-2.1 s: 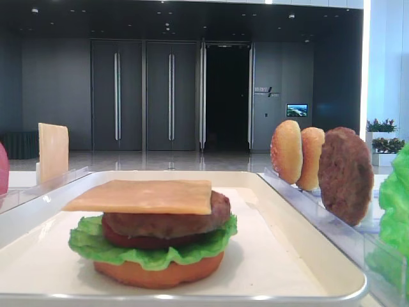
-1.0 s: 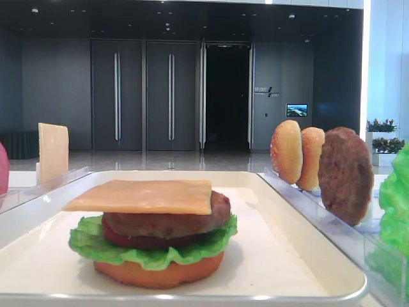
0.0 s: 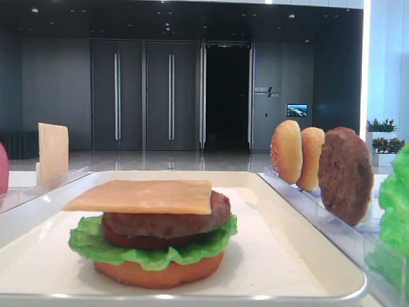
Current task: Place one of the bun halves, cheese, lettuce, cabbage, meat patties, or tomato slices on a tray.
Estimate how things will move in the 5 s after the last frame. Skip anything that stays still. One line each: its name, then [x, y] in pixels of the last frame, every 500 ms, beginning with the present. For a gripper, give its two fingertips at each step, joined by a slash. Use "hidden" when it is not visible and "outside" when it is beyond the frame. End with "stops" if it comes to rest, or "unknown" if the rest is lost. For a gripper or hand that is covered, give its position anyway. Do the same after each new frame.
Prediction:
robot's right gripper: outside outside outside [406, 33]/outside [405, 63]/outside [370, 60]/[400, 63] [299, 64]/[328, 69] [277, 70]/[305, 75] [276, 98]/[304, 103] [275, 114]/[304, 119] [275, 119]/[303, 124]

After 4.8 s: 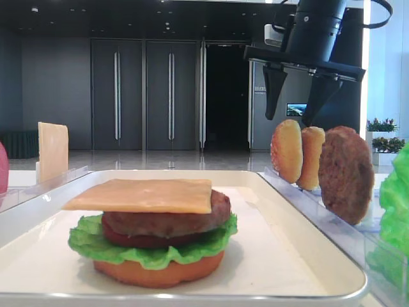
sesame top bun half: [287, 152] [287, 152] [287, 152] [282, 146] [278, 141] [273, 135] [266, 101] [259, 66] [247, 37] [213, 15] [171, 3]
robot's right gripper: [275, 117]/[304, 121] [274, 119]/[303, 124] [268, 118]/[296, 123] [267, 130]/[292, 134] [276, 131]/[292, 134] [265, 116]/[280, 119] [256, 99]/[272, 104] [248, 49]/[264, 57] outside/[264, 13] outside outside

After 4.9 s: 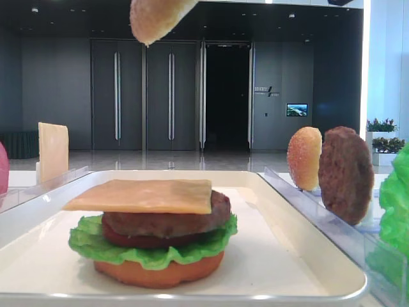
sesame top bun half: [168, 1] [184, 14] [177, 79] [149, 107] [132, 128] [128, 132] [128, 133] [129, 135] [136, 141] [147, 149] [155, 161]
robot's right gripper: outside outside [181, 36]/[198, 63] [151, 70]/[169, 97] [140, 78]/[159, 105] [136, 85]/[154, 112] [137, 88]/[158, 117] [137, 89]/[160, 120] [140, 94]/[166, 128] [148, 104]/[182, 145] [154, 111]/[200, 160]

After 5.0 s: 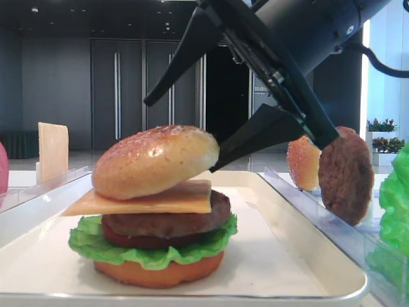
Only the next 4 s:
sesame top bun half: [155, 162] [160, 175] stops
robot's right gripper: [157, 113]/[204, 160] [186, 93]/[234, 133] [214, 51]/[261, 87] [292, 24]/[334, 51] [408, 36]/outside outside outside stops

